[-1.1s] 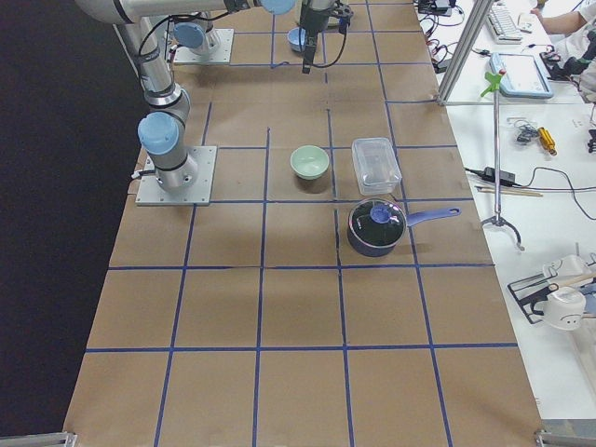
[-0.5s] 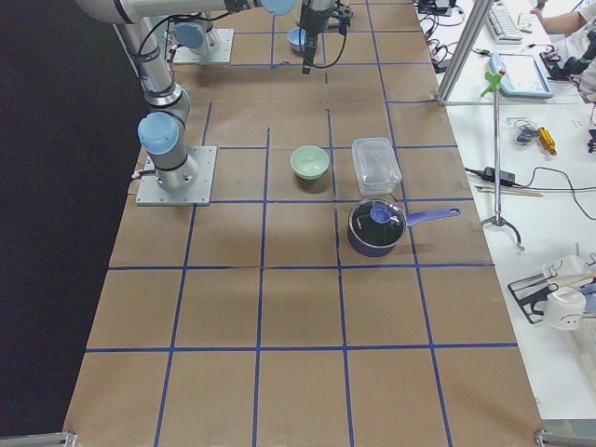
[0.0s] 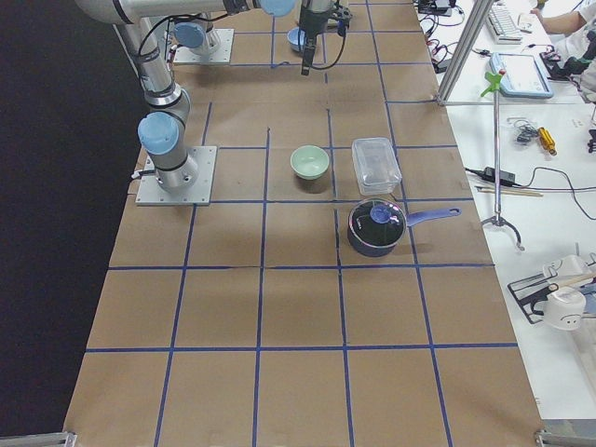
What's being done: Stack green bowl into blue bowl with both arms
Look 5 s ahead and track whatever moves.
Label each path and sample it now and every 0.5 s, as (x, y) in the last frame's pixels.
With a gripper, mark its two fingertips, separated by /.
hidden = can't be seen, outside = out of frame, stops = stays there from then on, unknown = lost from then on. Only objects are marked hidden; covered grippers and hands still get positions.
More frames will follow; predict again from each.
green bowl: (309, 162) (309, 162) (309, 162) (309, 162) (309, 162) (312, 162) (315, 162) (320, 140) (327, 104) (328, 93) (328, 93)
blue bowl: (302, 39) hidden hidden hidden (302, 39) (307, 38) (315, 38) (321, 51) (328, 74) hidden hidden
right gripper: (304, 75)/(305, 71) (304, 110)/(305, 104) (304, 144)/(305, 138) (307, 163)/(307, 155) (310, 179)/(310, 170) (314, 181)/(314, 173) (319, 177)/(319, 172) (325, 153)/(325, 149) (331, 117)/(331, 114) (333, 107)/(333, 103) (332, 106)/(332, 103)
left gripper: outside outside outside outside (304, 50)/(304, 45) (309, 48)/(309, 44) (316, 46)/(316, 42) outside outside outside outside

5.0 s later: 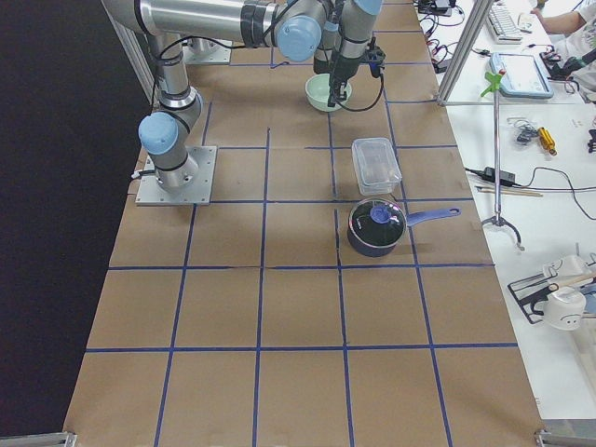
green bowl: (328, 93) (327, 96) (327, 94) (327, 78) (328, 62) (327, 69) (326, 85) (326, 87) stops
right gripper: (332, 106)/(332, 102) (332, 109)/(332, 106) (331, 108)/(331, 104) (329, 90)/(329, 87) (327, 73)/(327, 70) (327, 79)/(327, 76) (328, 95)/(328, 91) (324, 89)/(324, 85) (320, 83)/(321, 78) (315, 78)/(316, 73) (305, 77)/(306, 71)

